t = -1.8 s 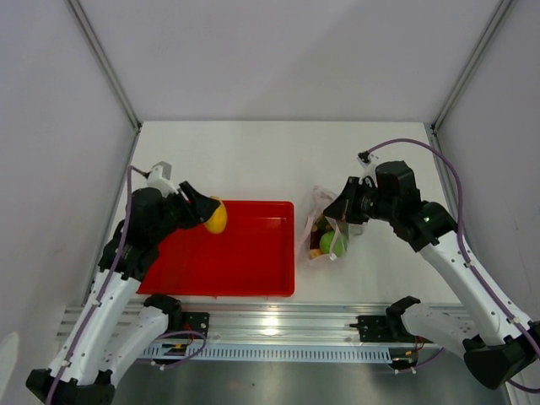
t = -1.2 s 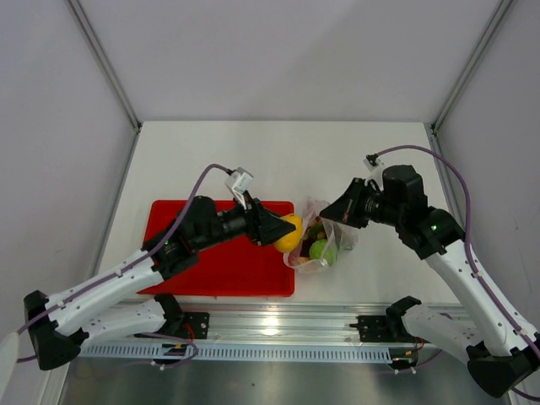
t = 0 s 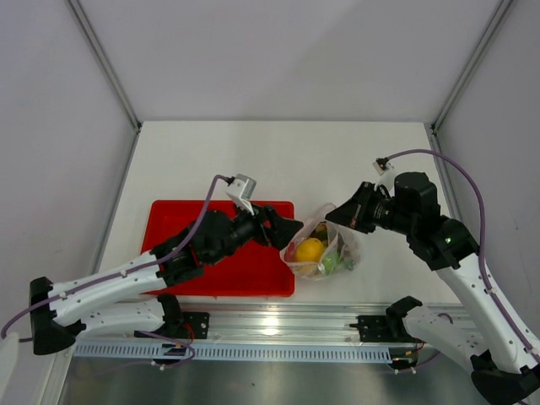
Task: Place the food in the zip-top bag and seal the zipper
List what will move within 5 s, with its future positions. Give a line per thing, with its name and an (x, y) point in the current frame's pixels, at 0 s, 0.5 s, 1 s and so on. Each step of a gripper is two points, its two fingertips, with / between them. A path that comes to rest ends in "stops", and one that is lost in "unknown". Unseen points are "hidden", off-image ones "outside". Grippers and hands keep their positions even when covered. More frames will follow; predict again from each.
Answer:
yellow lemon: (309, 251) (318, 262) (324, 267) (332, 266) (335, 253) (342, 236) (345, 233) (347, 232) (347, 227) (338, 228) (332, 234)
clear zip-top bag: (323, 243) (327, 248) (330, 251) (333, 244) (337, 230) (343, 215) (344, 211) (344, 210) (351, 214) (353, 222) (347, 231)
green round fruit: (327, 259) (335, 261) (337, 262) (339, 255) (339, 244) (341, 230) (342, 226) (342, 224) (359, 228) (366, 235) (358, 248)
maroon and orange meat slab: (297, 254) (310, 257) (315, 259) (323, 252) (324, 239) (326, 227) (326, 225) (326, 223) (340, 235) (349, 246) (342, 254)
robot's left gripper: (278, 212)/(302, 223) (289, 229)/(309, 240) (319, 237)/(320, 237) (328, 226)/(328, 226) (332, 191)/(332, 191) (340, 178)/(340, 178) (339, 176)/(339, 176) (338, 175)/(338, 175) (334, 186)/(334, 186) (311, 205)/(311, 205) (297, 203)/(307, 209)
robot's right gripper: (327, 216)/(327, 216) (330, 226)/(330, 226) (333, 232)/(333, 232) (338, 235)/(346, 235) (344, 245)/(358, 244) (345, 249)/(357, 248) (350, 248)/(357, 247) (354, 247)/(359, 246) (367, 233)/(368, 233) (375, 219)/(376, 219) (374, 231)/(375, 231)

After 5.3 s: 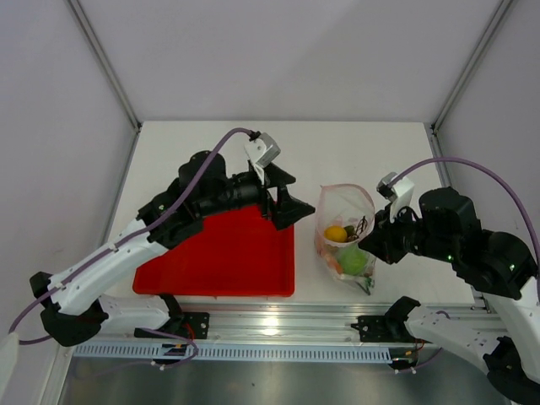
yellow lemon: (336, 235) (331, 242) (337, 242) (344, 241) (339, 253) (336, 255) (332, 252) (322, 254) (313, 254) (308, 250) (309, 251)
clear zip-top bag: (345, 237) (341, 243) (344, 243) (348, 244) (345, 256) (344, 256) (343, 245) (341, 247) (336, 247) (330, 242) (330, 241)
green round fruit: (353, 260) (344, 263) (344, 259) (348, 262) (346, 275) (346, 275) (350, 262) (351, 258) (346, 255) (339, 252) (340, 252)
maroon and orange meat slab: (332, 261) (325, 262) (325, 258) (329, 261) (327, 274) (326, 274) (330, 267) (333, 267) (332, 267) (325, 262) (325, 262)
robot's left gripper: (298, 181)/(315, 209) (325, 200)/(330, 241) (303, 190)/(317, 227) (320, 211)/(324, 256) (341, 236)/(334, 266) (343, 260)/(340, 268) (345, 246)/(345, 246) (357, 234)/(357, 234) (355, 238)/(355, 238) (353, 241)/(353, 241) (350, 242)/(350, 242)
robot's right gripper: (360, 242)/(361, 241) (352, 243)/(353, 242) (354, 234)/(354, 234) (352, 241)/(352, 241) (349, 252)/(350, 252) (349, 254)/(350, 254) (352, 243)/(366, 238) (371, 233)/(387, 226) (347, 237)/(360, 228) (351, 232)/(360, 224) (348, 229)/(349, 228)

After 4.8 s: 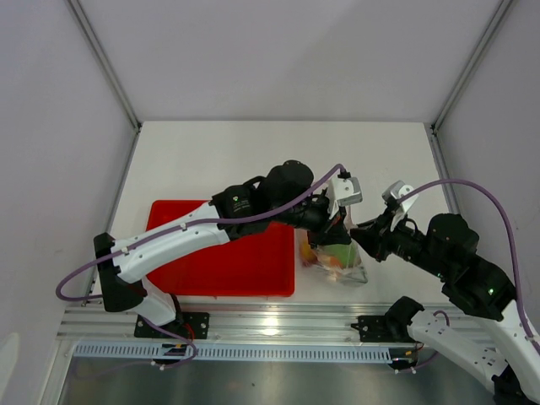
yellow lemon: (310, 251) (307, 251) (332, 237) (330, 239) (329, 242) (322, 246) (315, 251) (308, 250) stops
clear zip-top bag: (331, 241) (329, 239) (340, 238) (337, 241) (337, 243) (334, 248) (330, 253) (320, 250) stops
green round fruit: (340, 252) (338, 252) (343, 255) (341, 259) (343, 261) (338, 259) (333, 257) (322, 251) (319, 252) stops
maroon and orange meat slab: (326, 262) (324, 262) (326, 260) (323, 263) (325, 266) (323, 266) (322, 265) (319, 263) (315, 264) (314, 264) (311, 264)
robot's left gripper: (351, 242)/(351, 242) (344, 238)/(344, 239) (329, 212)/(331, 249) (351, 205)/(341, 248) (359, 235)/(341, 266) (342, 239)/(335, 257) (334, 247)/(334, 247) (332, 242)/(332, 242) (330, 244)/(330, 244) (327, 242)/(327, 244) (336, 216)/(332, 244)
robot's right gripper: (347, 229)/(349, 228) (351, 229)/(352, 228) (348, 235)/(349, 234) (346, 242)/(346, 240) (346, 245)/(347, 244) (348, 247)/(348, 246) (337, 245)/(345, 234) (343, 246)/(350, 237) (329, 242)/(331, 239) (328, 243)/(328, 243) (322, 245)/(322, 245)

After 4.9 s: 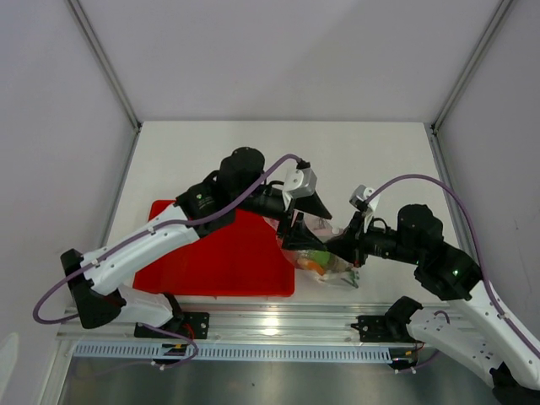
yellow lemon: (305, 253) (306, 254) (310, 252) (313, 251) (314, 251) (314, 251) (319, 246) (313, 250) (311, 253) (307, 251) (314, 252)
clear zip-top bag: (316, 251) (316, 254) (318, 256) (320, 255) (321, 255) (323, 254) (328, 253) (324, 256) (321, 255) (323, 251) (328, 245)
green round fruit: (316, 256) (317, 258) (319, 258) (322, 256) (322, 256) (323, 254) (327, 250) (323, 255) (321, 257) (325, 251) (331, 246)
maroon and orange meat slab: (310, 264) (312, 267) (313, 268) (314, 265) (314, 265) (315, 265) (317, 260) (317, 268) (318, 271) (325, 266) (338, 261)
robot's left gripper: (332, 219)/(328, 247) (342, 233)/(340, 242) (340, 239)/(340, 239) (339, 235)/(339, 235) (336, 234)/(336, 234) (334, 233)/(334, 233) (327, 231)/(327, 231) (319, 236)/(319, 236) (318, 241)/(318, 241) (318, 235)/(318, 235) (315, 231)/(315, 231)
robot's right gripper: (322, 245)/(322, 245) (324, 248)/(324, 248) (328, 245)/(328, 245) (328, 241)/(328, 241) (330, 239)/(330, 239) (331, 234)/(331, 234) (339, 226)/(339, 226) (329, 241)/(332, 236) (319, 240)/(320, 238) (334, 224)/(334, 224) (359, 212)/(359, 212)

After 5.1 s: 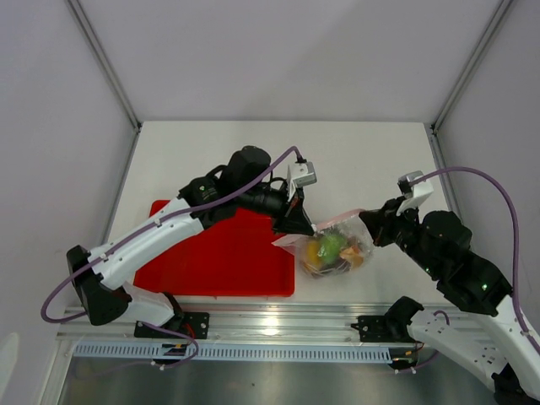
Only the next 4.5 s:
yellow lemon: (316, 252) (321, 248) (330, 250) (329, 245) (336, 231) (337, 220) (338, 209) stops
clear zip-top bag: (329, 244) (341, 241) (348, 242) (346, 235) (355, 223) (355, 217) (355, 210) stops
green round fruit: (332, 246) (342, 242) (351, 243) (350, 235) (357, 220) (356, 206) (356, 192) stops
maroon and orange meat slab: (340, 260) (348, 254) (359, 255) (357, 252) (360, 238) (359, 228) (358, 217) stops
robot's left gripper: (314, 232)/(314, 232) (305, 233)/(305, 233) (303, 236)/(303, 236) (284, 209)/(301, 232) (237, 184)/(263, 204) (256, 196)/(277, 217) (256, 202)/(276, 224) (260, 206)/(279, 227) (256, 216)/(274, 237) (254, 223)/(273, 239)
robot's right gripper: (362, 211)/(362, 211) (383, 210)/(383, 210) (393, 213)/(393, 213) (384, 207)/(384, 207) (397, 189)/(397, 189) (401, 181)/(401, 181) (389, 179)/(389, 179) (384, 182)/(384, 182) (376, 167)/(397, 176) (378, 172)/(406, 186)

